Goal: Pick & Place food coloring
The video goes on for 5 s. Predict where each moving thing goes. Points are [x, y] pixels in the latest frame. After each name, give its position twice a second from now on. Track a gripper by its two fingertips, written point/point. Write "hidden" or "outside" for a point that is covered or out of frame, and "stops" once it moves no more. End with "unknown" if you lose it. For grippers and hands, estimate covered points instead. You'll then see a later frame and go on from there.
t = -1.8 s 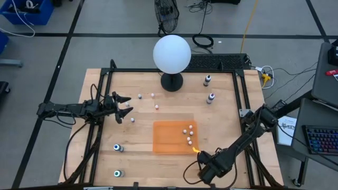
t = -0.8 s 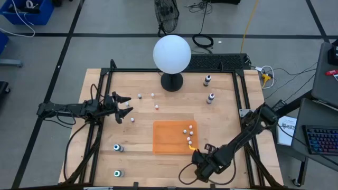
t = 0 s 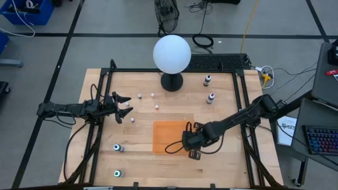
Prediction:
large purple food coloring bottle: [210, 99] [210, 99] [210, 99] [210, 99] hidden [210, 99] [210, 99] [210, 99] [199, 100] [187, 101] hidden
robot's right gripper: [190, 144]/[190, 142] [192, 148]/[193, 146] [192, 150]/[193, 146] [196, 125]/[197, 122] [195, 89]/[197, 86] [208, 92]/[214, 87] [210, 96]/[216, 92] [207, 98]/[212, 94] [204, 97]/[206, 94] [187, 103]/[188, 98] [185, 119]/[185, 114]

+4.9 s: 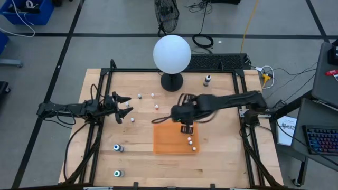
robot's right gripper: [183, 116]/[184, 111] [182, 126]/[182, 121] [180, 126]/[181, 121] [180, 127]/[181, 120] [179, 123]/[181, 115] [197, 83]/[203, 78] [206, 73]/[212, 69] [207, 71]/[212, 67] [206, 77]/[211, 74] [204, 80]/[208, 76] [204, 80]/[208, 76]

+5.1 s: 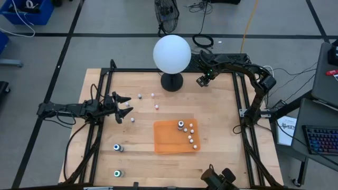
large dark food coloring bottle: [207, 81] [207, 81] hidden hidden hidden [193, 137] hidden hidden hidden hidden [187, 145]
robot's right gripper: [204, 80]/[208, 76] [205, 80]/[208, 77] [201, 81]/[204, 78] [208, 98]/[210, 95] [202, 121]/[202, 117] [191, 141]/[190, 134] [183, 143]/[183, 137] [183, 147]/[183, 142] [186, 146]/[186, 141] [186, 148]/[187, 140] [195, 140]/[196, 132]

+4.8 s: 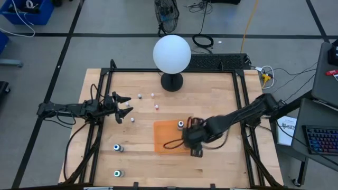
robot's right gripper: [190, 144]/[191, 136] [215, 134]/[214, 126] [233, 103]/[234, 95] [228, 108]/[228, 100] [233, 105]/[232, 97] [219, 114]/[218, 106] [216, 102]/[217, 95] [217, 104]/[218, 97] [213, 107]/[214, 100] stops

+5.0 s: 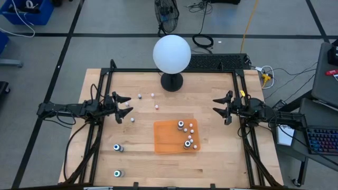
robot's left gripper: [132, 98]/[134, 107] [131, 97]/[133, 105] [131, 95]/[134, 101] [140, 91]/[144, 99] [157, 98]/[158, 107] [157, 103]/[158, 112] [157, 103]/[158, 112] [158, 106]/[158, 111] [157, 108]/[157, 110] [170, 113]/[169, 115] [171, 130]/[170, 132]

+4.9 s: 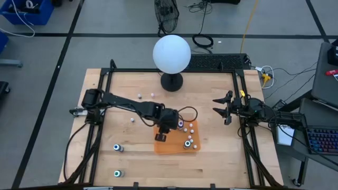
robot's left gripper: [171, 128]/[171, 131] [169, 130]/[169, 132] [169, 128]/[169, 131] [170, 125]/[169, 132] [163, 104]/[163, 111] [156, 90]/[157, 97] [153, 91]/[155, 97] stops

